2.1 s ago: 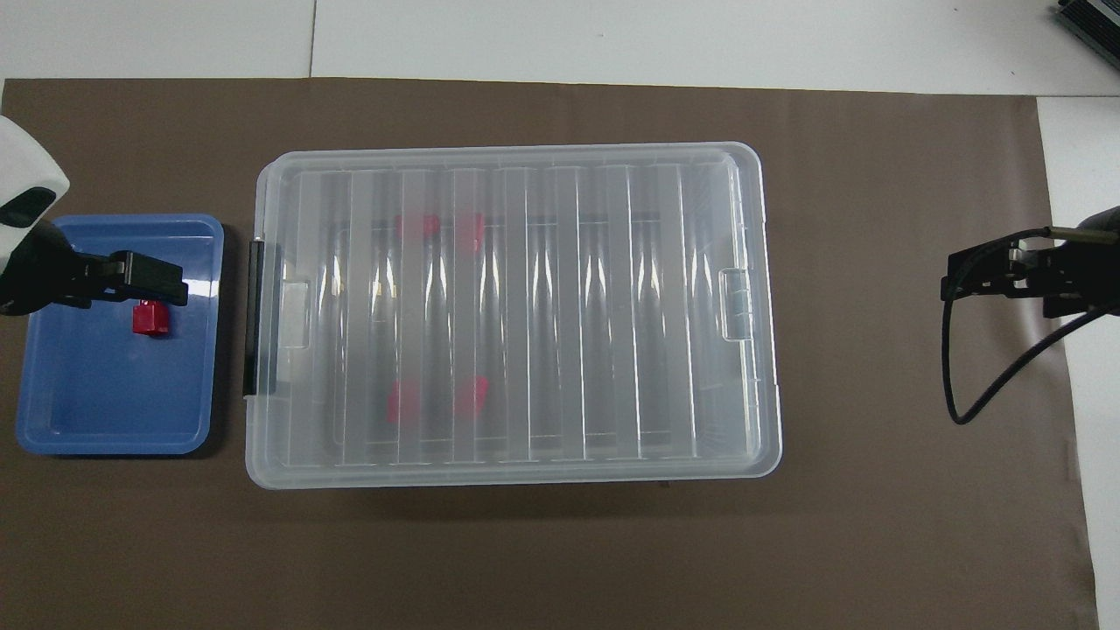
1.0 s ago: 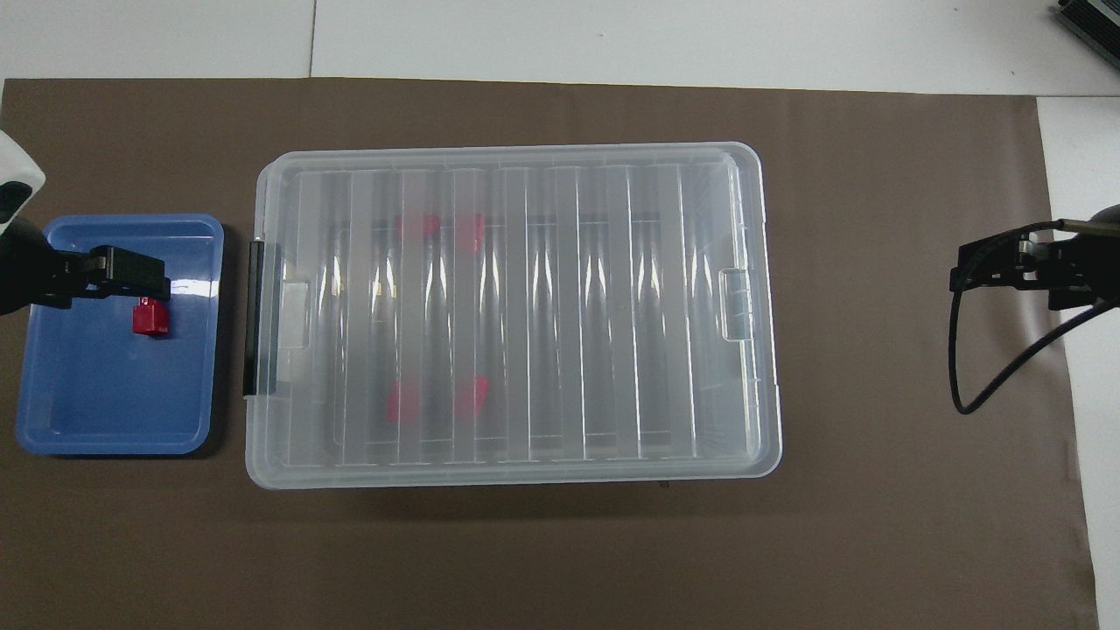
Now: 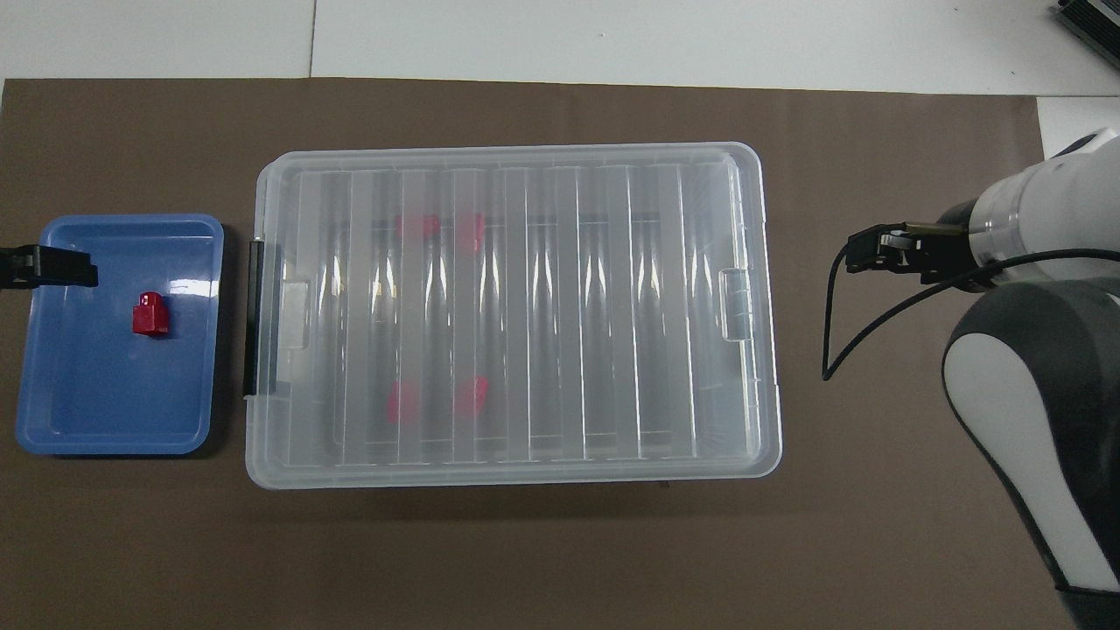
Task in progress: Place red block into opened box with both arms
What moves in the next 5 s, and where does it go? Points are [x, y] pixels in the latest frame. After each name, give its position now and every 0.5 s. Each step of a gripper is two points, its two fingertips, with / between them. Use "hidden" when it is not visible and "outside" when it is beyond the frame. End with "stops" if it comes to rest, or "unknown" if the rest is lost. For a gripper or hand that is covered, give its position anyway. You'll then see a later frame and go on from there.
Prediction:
clear ribbed plastic lid: [515, 313] [515, 313] [515, 313] [515, 313] [560, 313] [624, 313] [679, 311] [698, 311] [707, 311] stops
red block: [151, 317] [151, 317] [151, 317] [151, 317] [151, 317] [150, 316] [148, 311] [149, 284] [183, 240] [276, 238] [346, 263]
robot's left gripper: [96, 275]/[6, 282] [128, 300]/[52, 301] [138, 297]/[68, 298] [147, 297]/[81, 302] [162, 303]/[97, 311] [170, 316]/[109, 323] [157, 315]/[134, 317] [152, 281]/[127, 284] [216, 229]/[188, 236] [329, 240]/[301, 248] [381, 277]/[357, 284]
robot's right gripper: [908, 270]/[840, 260] [823, 276]/[753, 267] [811, 294]/[747, 286] [813, 298]/[752, 292] [853, 298]/[792, 292] [927, 303]/[865, 298] [980, 309]/[918, 303] [1006, 310]/[939, 305] [1016, 312]/[946, 305] [1022, 310]/[950, 302] [1016, 286]/[940, 282]

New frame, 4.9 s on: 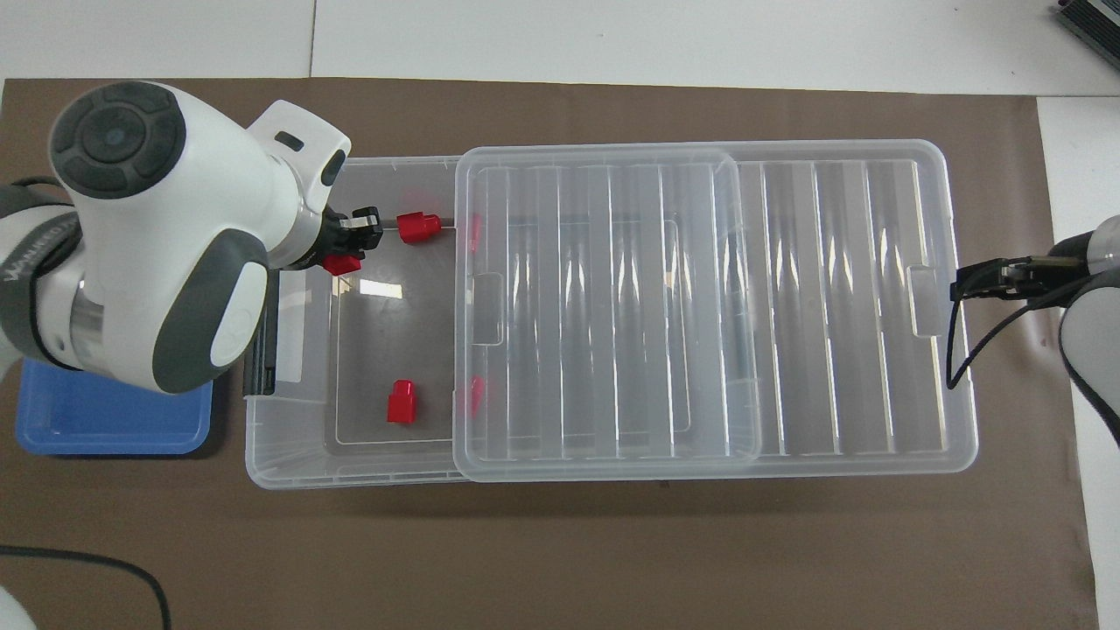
red block: [339, 254] [363, 289] [384, 308] stops
robot's left gripper: [381, 264]/[355, 272] [375, 299]/[351, 305] [397, 309]/[374, 314] [400, 307]/[378, 311] [403, 306]/[381, 310] [409, 303]/[369, 311] [416, 301]/[361, 311] [411, 288]/[348, 301] [395, 287]/[326, 301] [344, 269]/[263, 280] [110, 305]/[8, 301]
robot's right gripper: [1025, 290]/[950, 285] [1006, 286]/[924, 281] [1063, 288]/[968, 285] [1072, 286]/[973, 280] [1088, 291]/[989, 284] [1088, 300]/[987, 293] [1087, 307]/[987, 298] [1088, 313]/[988, 300] [1069, 311]/[994, 301] [1045, 285]/[1044, 285] [1010, 255]/[1009, 255]

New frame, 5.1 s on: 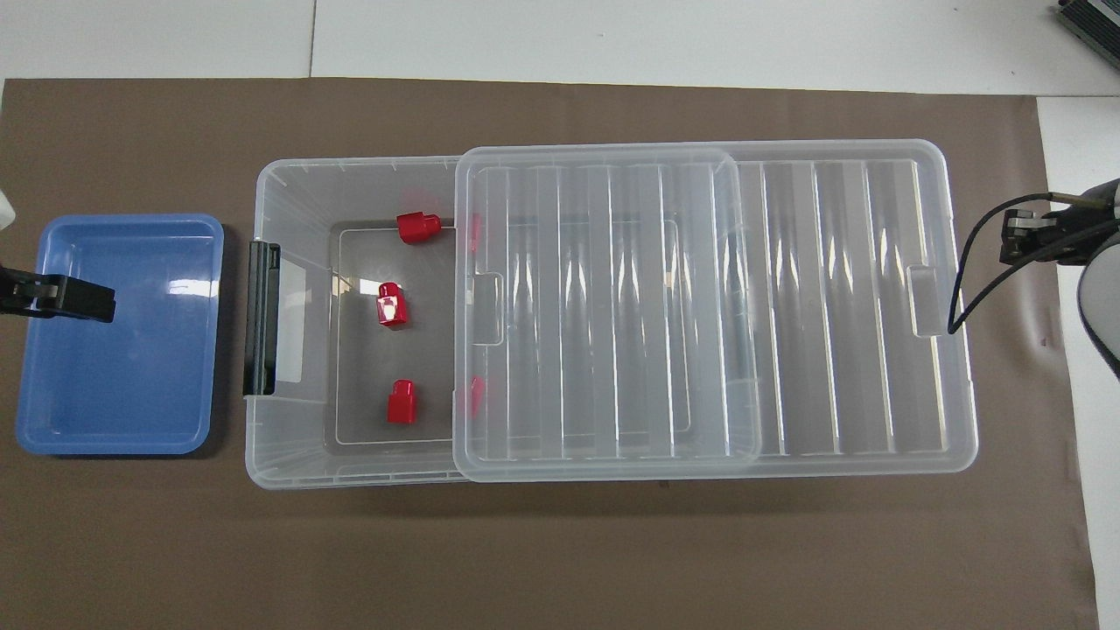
clear ribbed plastic lid: [711, 311] [710, 311] [702, 311] [665, 311] [608, 312] [573, 313] [541, 313] [531, 313] [521, 313] stops
robot's left gripper: [103, 308]/[2, 302] [118, 302]/[20, 292] [125, 302]/[28, 291] [114, 308]/[19, 301] [133, 307]/[41, 300] [127, 306]/[33, 299] stops
robot's right gripper: [1008, 255]/[1007, 254] [986, 255]/[985, 255] [959, 259]/[958, 259] [910, 262]/[910, 261] [861, 266]/[860, 266] [825, 271]/[825, 271] [797, 280]/[796, 280] [785, 288]/[785, 288] stops

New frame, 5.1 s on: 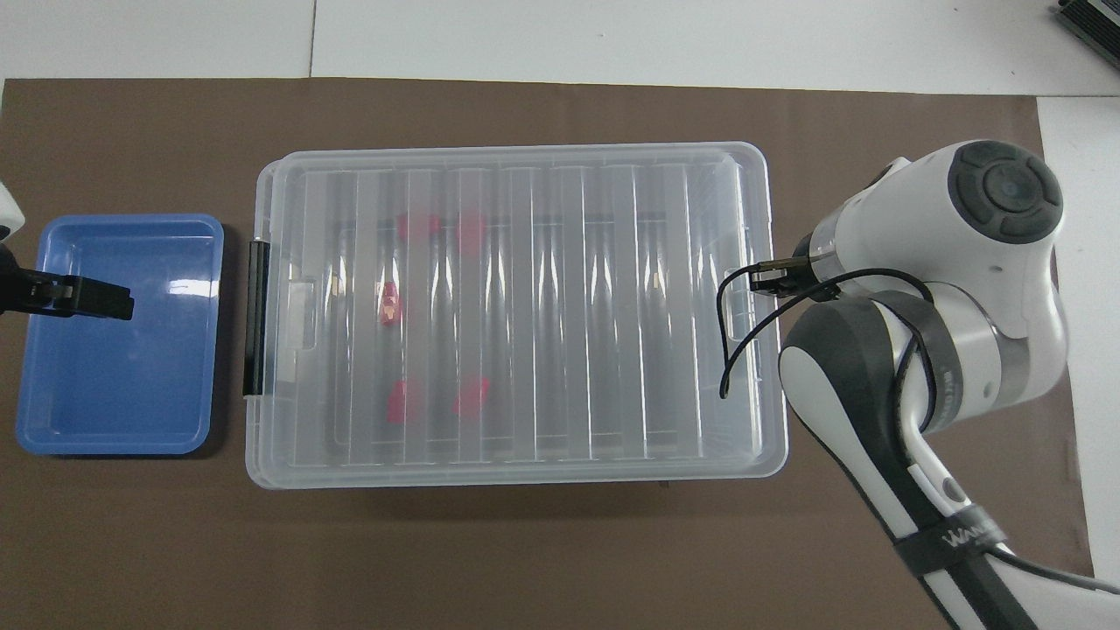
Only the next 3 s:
robot's right gripper: [777, 292]/[776, 292] [775, 293]/[775, 293] [770, 294]/[770, 294] [808, 285]/[807, 285] [954, 284]/[896, 275] [1085, 279]/[995, 257] [1063, 302]/[966, 287]

